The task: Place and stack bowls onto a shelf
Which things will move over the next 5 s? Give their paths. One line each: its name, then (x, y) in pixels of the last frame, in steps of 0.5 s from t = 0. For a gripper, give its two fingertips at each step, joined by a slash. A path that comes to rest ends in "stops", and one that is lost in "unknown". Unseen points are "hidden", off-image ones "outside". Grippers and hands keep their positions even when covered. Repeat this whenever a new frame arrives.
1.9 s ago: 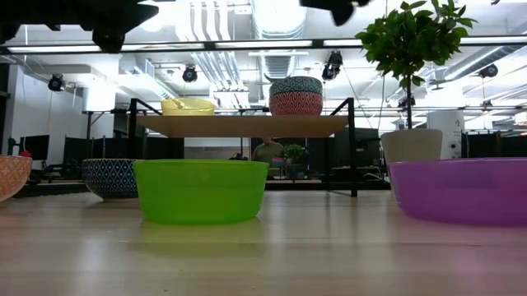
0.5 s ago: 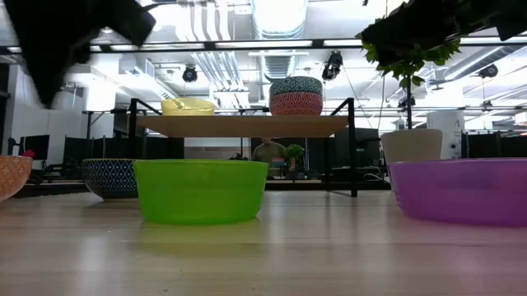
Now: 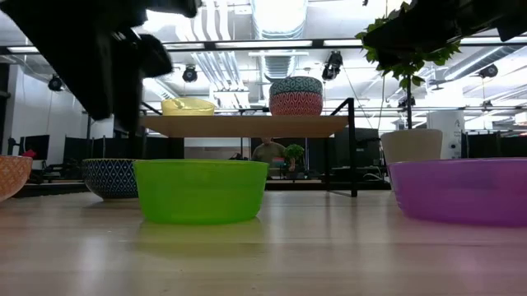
green plastic bowl: (201, 192) (201, 192) (184, 191) (189, 190) (191, 190) (191, 190) (194, 182) (204, 130) (195, 54) (191, 73) (188, 92)
robot's left gripper: (132, 129)/(109, 121) (165, 188)/(138, 196) (155, 195)/(152, 196) (187, 51)/(187, 51) (183, 65)/(176, 60) (175, 165)/(140, 168) (169, 209)/(166, 210) (194, 126)/(194, 126) (190, 57)/(190, 57) (191, 83)/(191, 83) (193, 94)/(193, 94)
robot's right gripper: (366, 37)/(365, 37) (365, 37)/(365, 38) (365, 37)/(365, 38) (366, 40)/(366, 40) (367, 42)/(367, 42) (368, 44)/(367, 44) (368, 44)/(367, 45) (368, 45)/(367, 45) (368, 45)/(367, 45) (368, 47)/(368, 47) (370, 51)/(369, 51)

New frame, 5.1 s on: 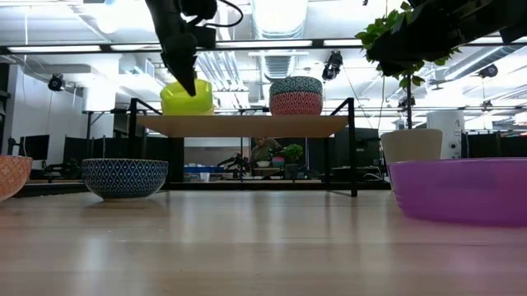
dark blue patterned bowl: (125, 178) (125, 178) (125, 178) (125, 178) (125, 178) (125, 178) (125, 178) (135, 176) (159, 170) (183, 165) (200, 169)
robot's left gripper: (193, 96)/(193, 96) (195, 83)/(196, 82) (214, 40)/(213, 34) (180, 64)/(175, 60) (179, 21)/(177, 16) (147, 80)/(145, 73) (126, 138)/(121, 139) (122, 168)/(117, 177) (131, 182)/(130, 183) (196, 112)/(196, 112) (195, 175)/(194, 176)
robot's right gripper: (370, 51)/(369, 51) (370, 51)/(369, 51) (369, 51)/(369, 51) (363, 45)/(363, 46) (356, 35)/(355, 35) (362, 82)/(362, 83) (360, 83)/(360, 83) (360, 83)/(360, 83) (360, 83)/(360, 83) (332, 68)/(332, 68) (322, 87)/(314, 93)

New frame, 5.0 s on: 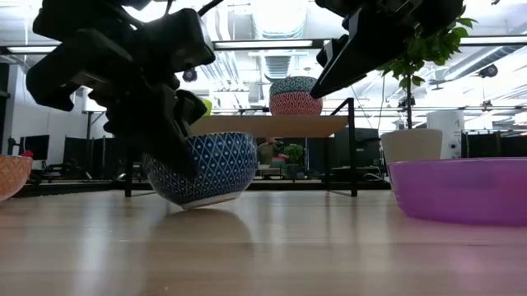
dark blue patterned bowl: (200, 169) (203, 179) (203, 179) (210, 172) (227, 155) (262, 57) (294, 60) (299, 71) (297, 77) stops
robot's left gripper: (195, 175)/(194, 176) (199, 168)/(185, 169) (199, 83)/(193, 83) (166, 60)/(170, 61) (162, 62)/(165, 63) (163, 56)/(166, 56) stops
robot's right gripper: (322, 87)/(314, 93) (303, 78)/(295, 88) (252, 117)/(244, 119) (229, 170)/(224, 168) (228, 169)/(228, 169) (258, 46)/(257, 46) (288, 56)/(288, 56) (294, 66)/(295, 66) (294, 60)/(295, 61) (285, 34)/(286, 35) (286, 51)/(286, 51)

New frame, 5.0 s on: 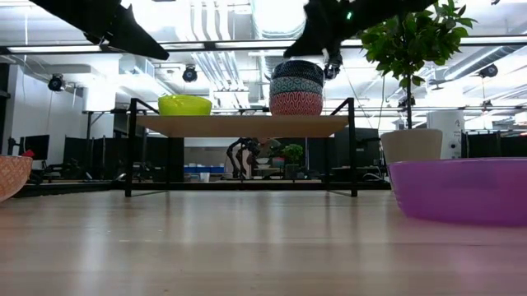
purple plastic bowl: (471, 192) (471, 192) (471, 192) (471, 192) (471, 192) (475, 192) (475, 192) (476, 188) (394, 166) (338, 138) (336, 138)
robot's left gripper: (163, 55)/(167, 55) (169, 59)/(173, 51) (146, 117)/(152, 99) (171, 113)/(170, 111) (184, 120)/(183, 121) (192, 113)/(193, 115) (192, 116)/(193, 120) (221, 101)/(222, 102) (292, 59)/(303, 49) (288, 77)/(302, 69) (300, 95)/(316, 88)
robot's right gripper: (286, 51)/(286, 51) (320, 11)/(320, 11) (354, 36)/(353, 36) (365, 61)/(365, 61) (403, 141)/(398, 144) (416, 174)/(408, 175) (427, 145)/(419, 151) (444, 202)/(437, 202) (364, 163)/(364, 163) (331, 127)/(331, 126) (330, 125)/(330, 125)

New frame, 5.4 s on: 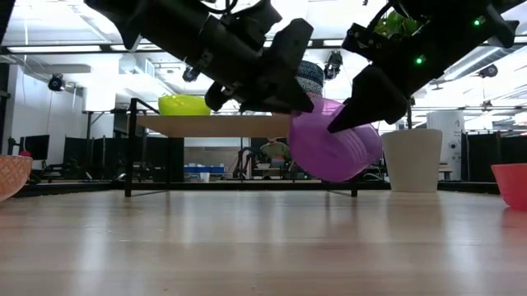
purple plastic bowl: (335, 139) (327, 132) (300, 108) (227, 54) (190, 70) (184, 86) (183, 93) (182, 96) (184, 97) (185, 98) (185, 101)
robot's left gripper: (300, 109)/(309, 107) (299, 108)/(299, 108) (279, 97)/(280, 97) (215, 45)/(215, 45) (175, 67)/(175, 67) (169, 82)/(169, 82) (170, 87)/(172, 87) (169, 72)/(175, 70) (171, 86)/(173, 86) (161, 94)/(161, 94) (175, 89)/(176, 89)
robot's right gripper: (330, 127)/(330, 126) (318, 115)/(323, 115) (317, 59)/(323, 65) (347, 18)/(349, 30) (351, 22)/(352, 33) (351, 25)/(353, 36) (352, 26)/(353, 36) (352, 26)/(353, 36) (352, 27)/(354, 37) (352, 28)/(354, 38) (351, 35)/(353, 44)

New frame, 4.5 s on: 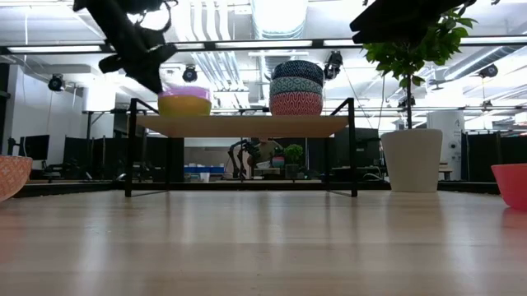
orange patterned bowl: (3, 178) (3, 178) (3, 178) (3, 178) (3, 178) (5, 178) (18, 164) (143, 72) (235, 22) (271, 21) (284, 42)
robot's left gripper: (161, 94)/(161, 94) (175, 89)/(176, 89) (132, 63)/(132, 63) outside outside outside outside (138, 70)/(138, 70) (248, 29)/(248, 29) (279, 12)/(279, 13) (286, 53)/(286, 53)
robot's right gripper: (352, 28)/(354, 38) (351, 35)/(353, 44) (347, 50)/(350, 58) (349, 53)/(351, 60) (350, 55)/(352, 62) (351, 57)/(353, 64) (352, 60)/(354, 66) (372, 71)/(368, 77) (491, 23)/(454, 53) outside/(495, 23) outside/(507, 29)

